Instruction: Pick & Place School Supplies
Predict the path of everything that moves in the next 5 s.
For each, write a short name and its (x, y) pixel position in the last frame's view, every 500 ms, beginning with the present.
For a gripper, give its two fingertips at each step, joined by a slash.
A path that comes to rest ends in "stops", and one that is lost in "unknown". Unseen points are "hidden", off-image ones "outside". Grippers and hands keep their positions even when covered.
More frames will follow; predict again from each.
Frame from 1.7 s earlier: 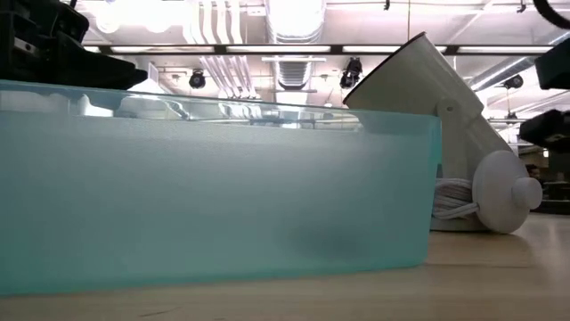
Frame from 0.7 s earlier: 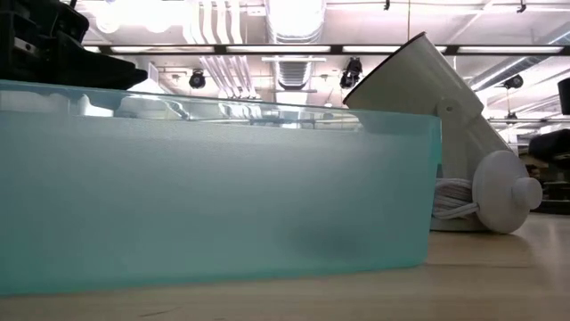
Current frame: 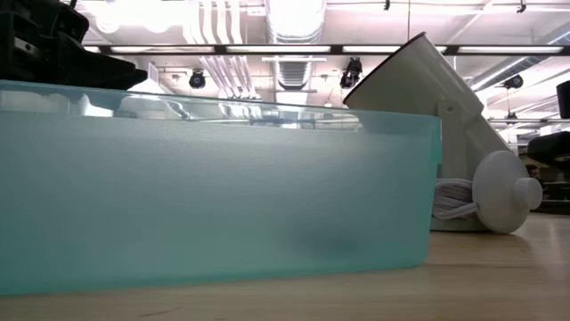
dark blue stationery item: hidden hidden hidden hidden (499, 32) (431, 15) (358, 32) (313, 93) (321, 137) (333, 157) hidden
robot's right gripper: outside outside outside (558, 61)/(545, 67) (498, 27)/(488, 35) (437, 6)/(431, 16) (340, 21)/(340, 33) (319, 92)/(321, 98) (333, 143)/(336, 149) (338, 155)/(341, 161) (327, 145)/(334, 158)

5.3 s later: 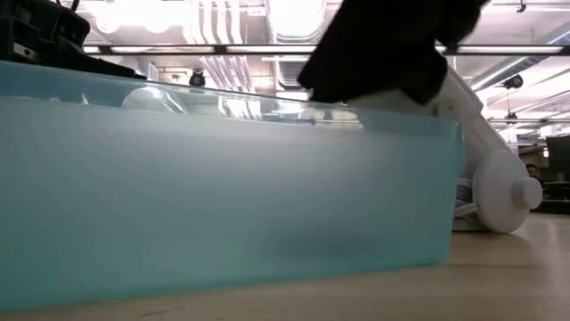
white round lid with knob: (505, 192) (498, 192) (493, 192) stops
robot's right gripper: (306, 88)/(314, 103) outside outside outside (428, 29)/(424, 36) (427, 24)/(421, 32) (425, 47)/(420, 54) (447, 46)/(441, 53) (457, 42)/(450, 50) stops

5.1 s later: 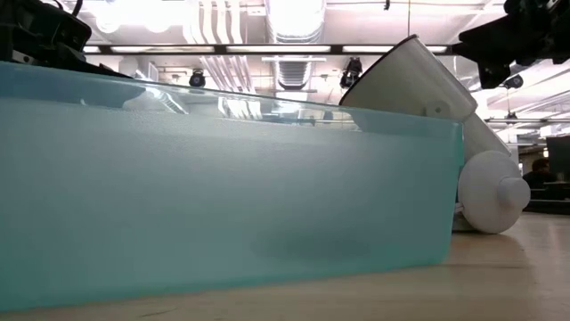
robot's left gripper: (143, 92)/(131, 86) (144, 97)/(135, 83) (136, 76)/(126, 62) (167, 45)/(163, 35) (180, 89)/(176, 80) (190, 115)/(194, 104) (183, 140)/(197, 135) (183, 169)/(198, 167) (188, 177)/(207, 174) (183, 191)/(205, 190) (180, 203)/(201, 202)

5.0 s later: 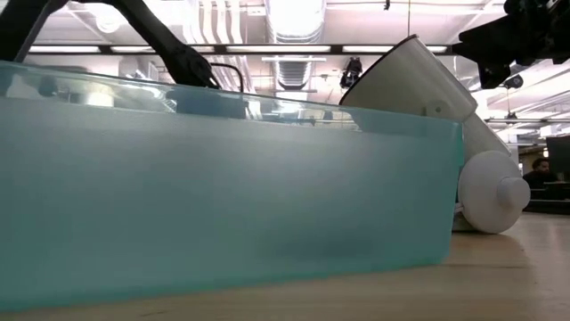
purple marker: hidden hidden hidden hidden hidden hidden hidden hidden hidden (213, 67) (210, 53)
robot's left gripper: (180, 203)/(201, 202) (184, 204)/(201, 203) (185, 203)/(203, 202) (194, 209)/(211, 207) (194, 211)/(210, 209) (197, 211)/(204, 210) (198, 203)/(206, 203) (205, 171)/(212, 170) (210, 113)/(215, 110) (214, 60)/(216, 54) (211, 22)/(210, 13)

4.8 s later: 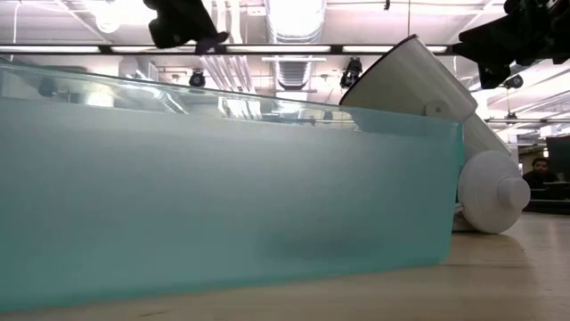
translucent teal plastic bin: (219, 187) (219, 187) (219, 187) (219, 187) (209, 188) (198, 189) (181, 189) stops
purple marker: (211, 42) (209, 69) hidden hidden hidden hidden hidden hidden hidden hidden hidden
robot's left gripper: (213, 31)/(213, 23) (215, 50)/(215, 41) (223, 103)/(225, 94) (194, 163)/(196, 154) (194, 166)/(198, 150) (193, 143)/(205, 118) (153, 103)/(176, 90) (125, 109)/(154, 103) (123, 131)/(152, 130) (109, 122)/(134, 122) (89, 132)/(105, 134)

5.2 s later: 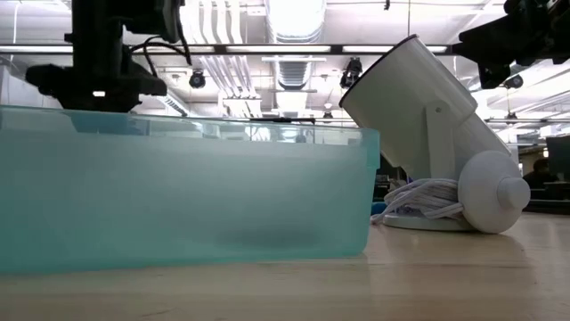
robot's left gripper: (94, 141)/(109, 142) (100, 172)/(115, 170) (124, 182)/(137, 181) (140, 187)/(151, 186) (152, 187)/(161, 186) (141, 152)/(153, 151) (129, 118)/(148, 119) (115, 117)/(138, 118) (97, 125)/(126, 127) (87, 136)/(120, 139) (80, 133)/(113, 137)

